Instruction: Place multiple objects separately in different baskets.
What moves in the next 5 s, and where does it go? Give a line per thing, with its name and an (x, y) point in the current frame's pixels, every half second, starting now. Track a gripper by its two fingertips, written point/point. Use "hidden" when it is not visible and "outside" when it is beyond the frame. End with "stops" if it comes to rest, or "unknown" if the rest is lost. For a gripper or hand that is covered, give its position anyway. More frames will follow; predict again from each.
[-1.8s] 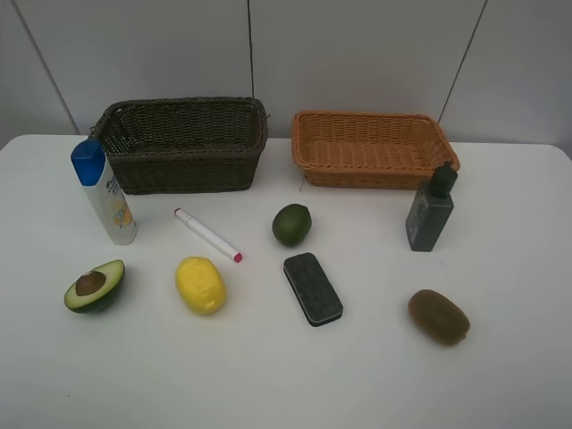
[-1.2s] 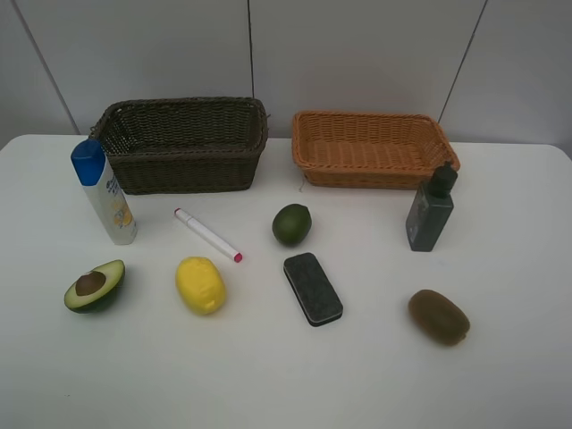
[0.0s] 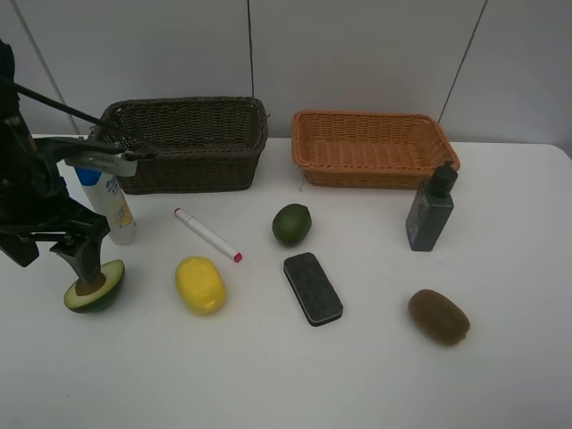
avocado half: (95, 287) (95, 287) (93, 289) (96, 288) (114, 267) (197, 194) (295, 130) (327, 137) (335, 146) (331, 147) (330, 145)
white bottle with blue cap: (105, 193) (108, 190) (113, 183) (113, 183) (113, 183) hidden (110, 183) stops
left gripper: (25, 266)/(91, 280) (62, 273)/(120, 286) (75, 291)/(129, 304) (74, 298)/(125, 309) (97, 271)/(143, 283) (180, 196)/(225, 208) (278, 129)/(321, 137) (306, 125)/(349, 132) (289, 117)/(341, 119) (188, 196)/(261, 201) (138, 284)/(212, 289)

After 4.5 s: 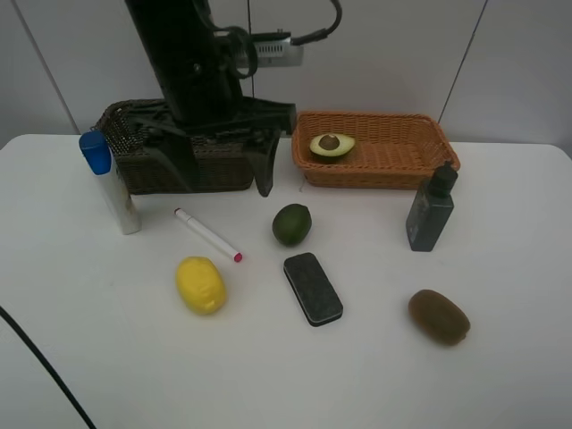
yellow lemon: (200, 285) (201, 285) (203, 285) (204, 285) (202, 284) (211, 231) (256, 161) (322, 105) (366, 128) (380, 155) (380, 155)
left gripper: (192, 190)/(265, 196) (137, 284)/(211, 289) (172, 296)/(237, 295) (172, 306)/(235, 307) (178, 308)/(228, 310) (189, 252)/(241, 257) (237, 181)/(286, 184) (307, 127)/(346, 127) (327, 118)/(368, 117) (315, 107)/(369, 106) (266, 93)/(329, 98)

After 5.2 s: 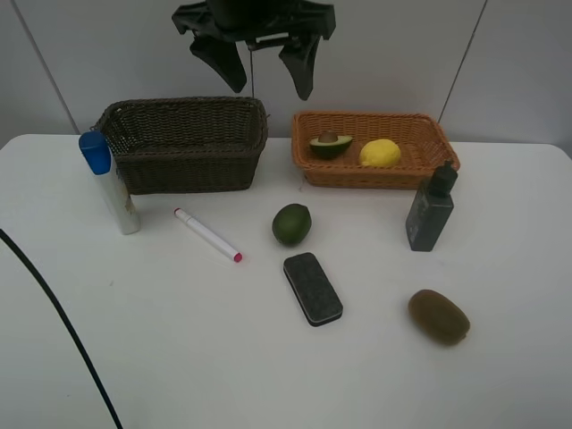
white bottle with blue cap: (110, 183) (110, 183) (110, 183) (110, 183) (106, 177) (99, 166) (92, 156) (106, 145) (135, 132) (140, 127) (139, 124)
left gripper: (238, 91)/(304, 99) (80, 51)/(163, 47) (6, 118)/(85, 109) (22, 159)/(96, 151) (41, 167)/(107, 161) (50, 162)/(102, 158) (60, 157)/(98, 155) (83, 148)/(112, 146) (115, 134)/(140, 133) (113, 125)/(162, 116) (83, 91)/(147, 77)

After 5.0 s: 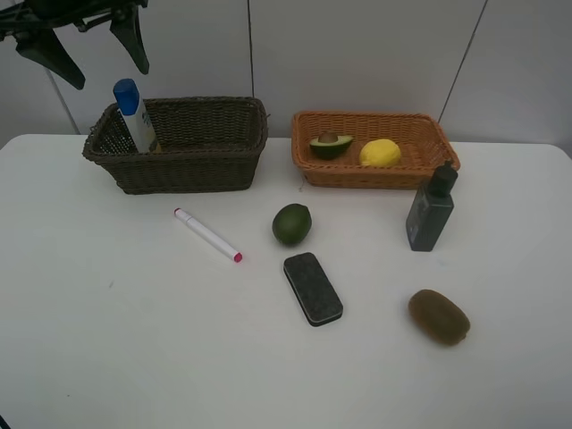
white marker with pink ends: (208, 235) (208, 235) (208, 235) (208, 235) (207, 235) (211, 211) (232, 97) (199, 73) (210, 104) (223, 137) (226, 147)
left gripper: (80, 88)/(146, 73) (117, 148)/(179, 131) (155, 203)/(213, 188) (192, 259)/(247, 244) (196, 262)/(236, 253) (206, 239)/(221, 236) (220, 134)/(233, 133) (187, 103)/(200, 101) (115, 124)/(158, 128) (42, 148)/(115, 156) (0, 156)/(55, 167)

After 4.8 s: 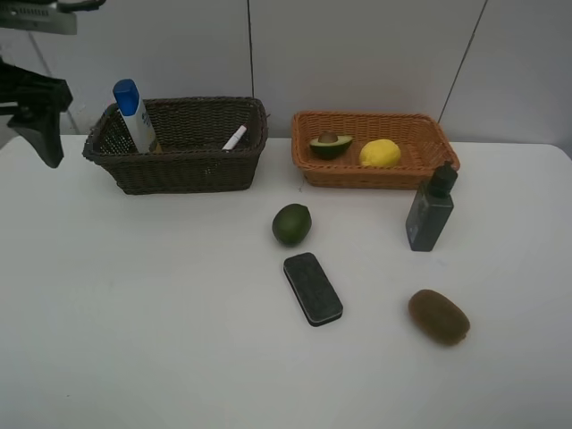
right gripper: outside outside outside outside outside outside outside (528, 219)/(564, 222) (476, 214)/(523, 214) (425, 209)/(483, 206) (403, 216)/(459, 212)

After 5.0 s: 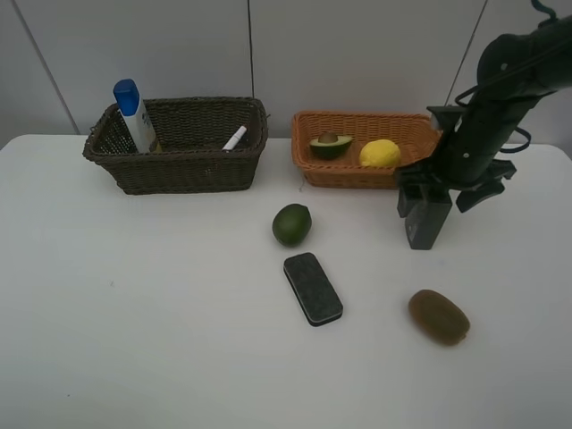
dark square bottle: (429, 208) (430, 206) (459, 172) (306, 92) (230, 98) (234, 135) (242, 143) stops
right gripper: (401, 216)/(461, 212) (418, 214)/(440, 212) (444, 181)/(466, 181) (292, 105)/(310, 106) (216, 107)/(233, 109) (209, 127)/(239, 134) (227, 117)/(278, 114) (260, 163)/(324, 155) (255, 194)/(319, 197) (258, 222)/(315, 224) (267, 233)/(314, 232)

